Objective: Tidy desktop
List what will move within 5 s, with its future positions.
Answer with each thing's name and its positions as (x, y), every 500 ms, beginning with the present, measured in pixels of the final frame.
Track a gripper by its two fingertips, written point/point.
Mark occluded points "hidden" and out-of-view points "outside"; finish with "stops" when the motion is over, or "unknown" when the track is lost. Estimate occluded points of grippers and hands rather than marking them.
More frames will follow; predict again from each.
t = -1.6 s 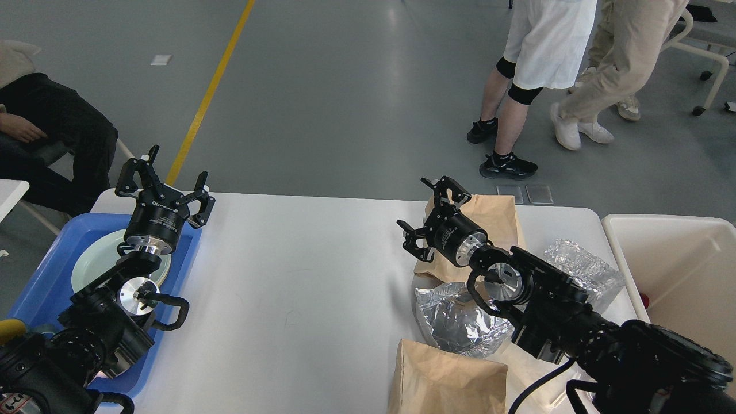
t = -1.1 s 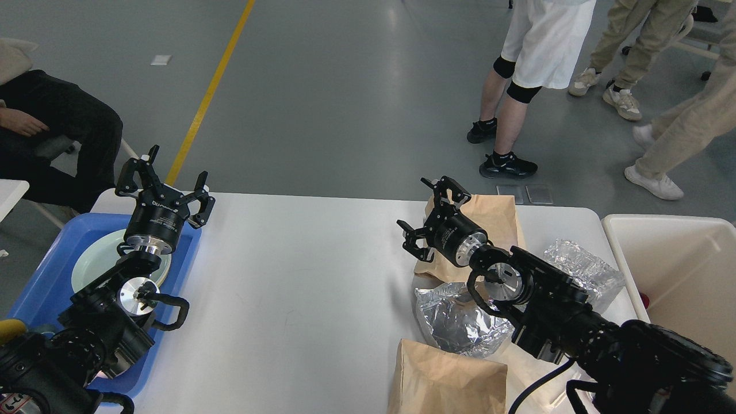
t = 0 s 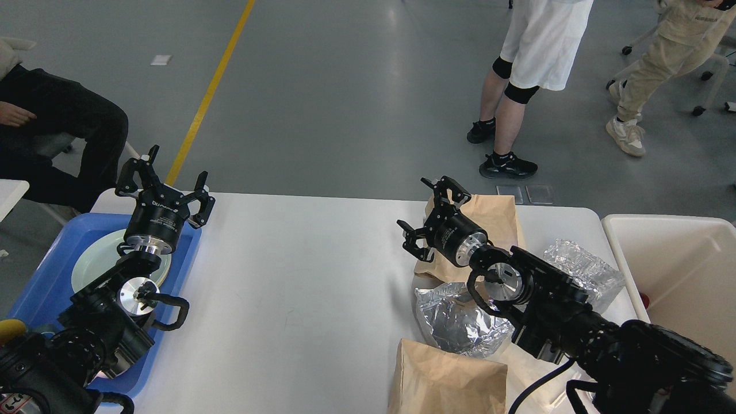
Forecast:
robot's right gripper: (419, 179)/(398, 217) (424, 165)/(402, 204) outside/(538, 32) outside outside (479, 8)/(538, 3) (454, 156)/(503, 150) (467, 172)/(516, 168) (467, 171)/(516, 166) (455, 171)/(504, 165) (461, 169)/(510, 163)

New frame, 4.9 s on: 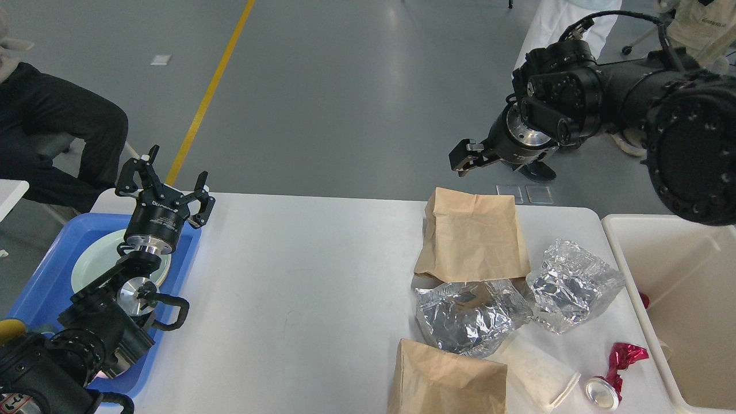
brown paper bag: (473, 237) (473, 237) (473, 237) (473, 237) (473, 237) (473, 237) (474, 237) (475, 237) (482, 235) (487, 233) (491, 229)
robot's right gripper: (461, 171)/(510, 165) (457, 157)/(506, 151) (445, 140)/(495, 132) (440, 191)/(485, 187) (456, 214)/(498, 213) (524, 232)/(568, 237) (513, 241)/(553, 252) (518, 259)/(557, 271) (525, 264)/(545, 270) (533, 264)/(541, 267) (537, 268)/(537, 268)

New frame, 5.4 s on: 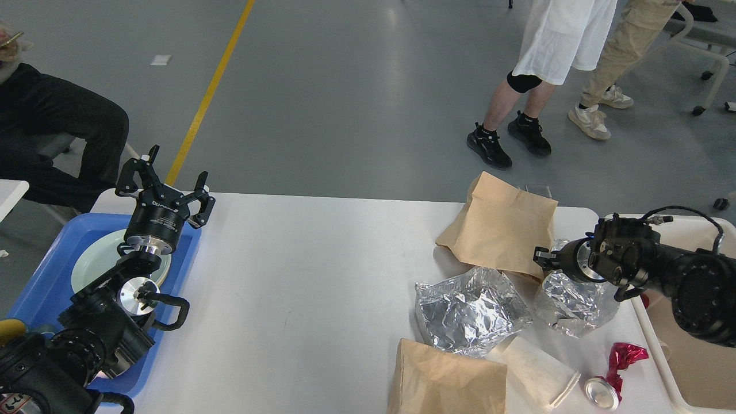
brown paper bag: (499, 228) (501, 233) (503, 184) (510, 116) (571, 89) (666, 139) (726, 227) (720, 266) (687, 286) (651, 307) (644, 310)
crumpled aluminium foil: (578, 291) (592, 294) (601, 233) (620, 158) (685, 139) hidden hidden (735, 343) (733, 360) (690, 385) (681, 390)
robot's right gripper: (545, 265)/(545, 265) (551, 268)/(551, 268) (550, 203)/(550, 203) (566, 130)/(566, 130) (638, 91)/(638, 91) (735, 154)/(735, 154) outside outside outside (708, 264)/outside (704, 142)/outside

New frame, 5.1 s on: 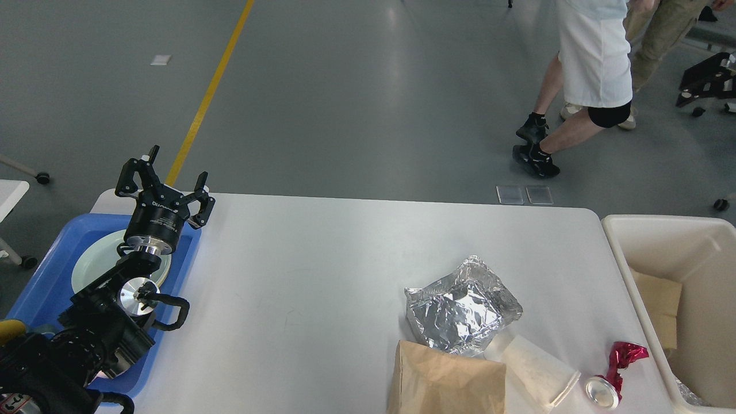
crushed red can: (614, 375) (614, 375) (614, 375) (614, 375) (614, 375) (614, 375) (614, 375) (614, 375) (614, 375) (611, 379) (611, 307)
robot's right gripper: (688, 114)/outside (538, 51)/(603, 49) (459, 180)/(512, 170) (461, 275)/(507, 269) (550, 304)/(599, 308) (582, 344)/(632, 354) (592, 352)/(641, 365) (599, 347)/(647, 364) (615, 354)/(633, 361) (617, 358)/(628, 362) (613, 313)/(620, 317)

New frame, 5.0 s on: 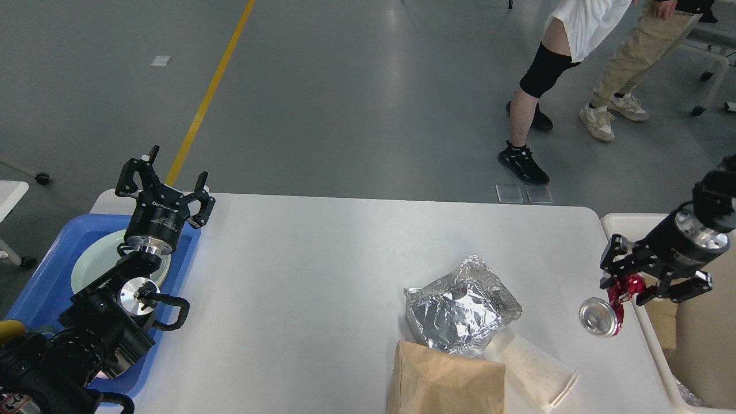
crushed red can: (611, 306) (604, 166) (562, 104) (633, 116) (734, 231) (719, 316) (691, 304) (680, 311) (670, 350) (664, 360) (664, 360)
robot's right gripper: (613, 311)/(620, 314) (604, 142)/(609, 143) (563, 79)/(563, 79) (633, 88)/(633, 88) outside outside (712, 284)/(712, 284) (731, 245)/outside (722, 249)/outside outside outside

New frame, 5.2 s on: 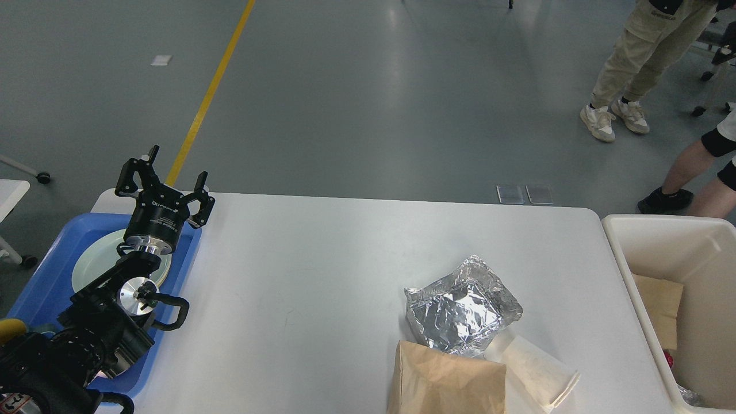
aluminium foil tray: (462, 307) (462, 307) (462, 307) (462, 307) (462, 307) (462, 307) (462, 307) (464, 303) (465, 286) (451, 227) (435, 129)
robot's right gripper: (710, 60)/outside (568, 70)/(630, 79) (406, 141)/(463, 122) (401, 253)/(444, 236) (424, 294)/(462, 271) (466, 293)/(504, 274) (486, 302)/(524, 286) (509, 294)/(510, 294) (508, 286)/(508, 286) (510, 222)/(510, 222) (496, 99)/(496, 99)

